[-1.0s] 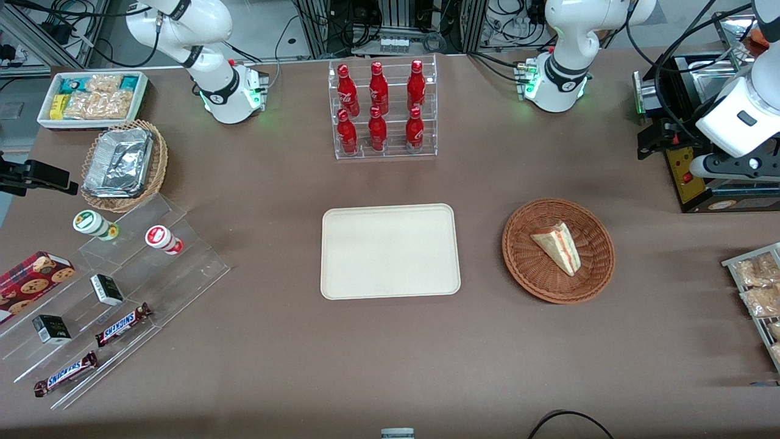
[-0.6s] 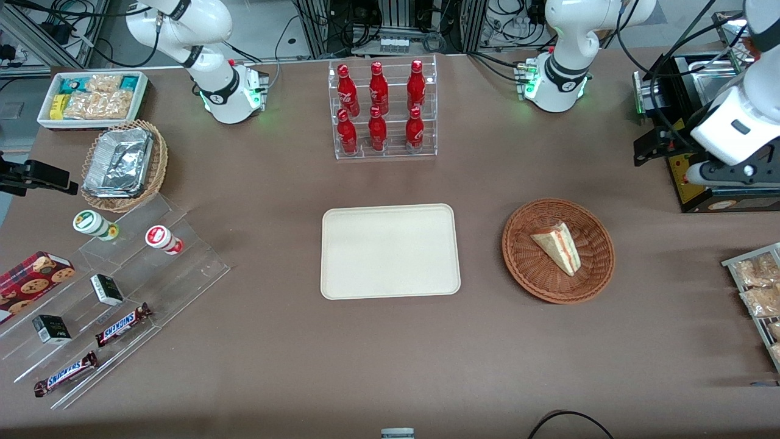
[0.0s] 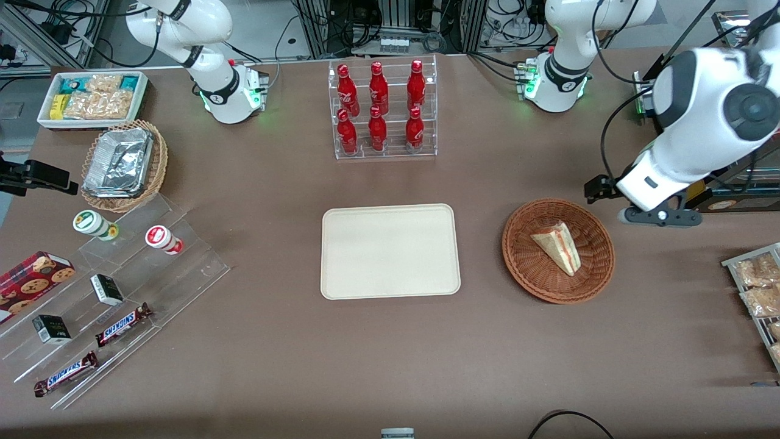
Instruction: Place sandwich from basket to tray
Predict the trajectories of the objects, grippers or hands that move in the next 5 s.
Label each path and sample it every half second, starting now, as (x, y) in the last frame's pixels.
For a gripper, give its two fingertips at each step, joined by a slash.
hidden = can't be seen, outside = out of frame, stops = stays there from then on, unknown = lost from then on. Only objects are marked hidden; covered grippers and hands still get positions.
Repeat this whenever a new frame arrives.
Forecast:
wedge sandwich: (558, 248) (558, 248) (558, 248) (558, 248) (558, 248) (557, 248) (553, 250) (541, 251) (480, 250) (436, 247) (394, 243)
gripper: (590, 201)/(632, 203) (575, 214)/(613, 216) (567, 225)/(598, 213) (559, 239)/(577, 216) (554, 244)/(572, 220) (548, 247)/(565, 225) (555, 244)/(561, 235) (542, 242)/(546, 238) (475, 237)/(481, 235) (410, 232)/(416, 230) (386, 228)/(392, 226)

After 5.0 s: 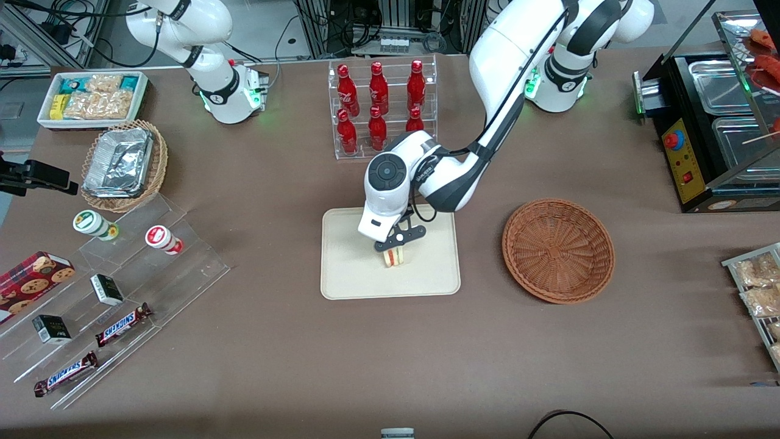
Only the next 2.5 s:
gripper: (386, 229)/(391, 227) (384, 234)/(389, 231) (376, 239)/(397, 231) (375, 233)/(408, 219) (410, 233)/(448, 221) (484, 247)/(525, 237)

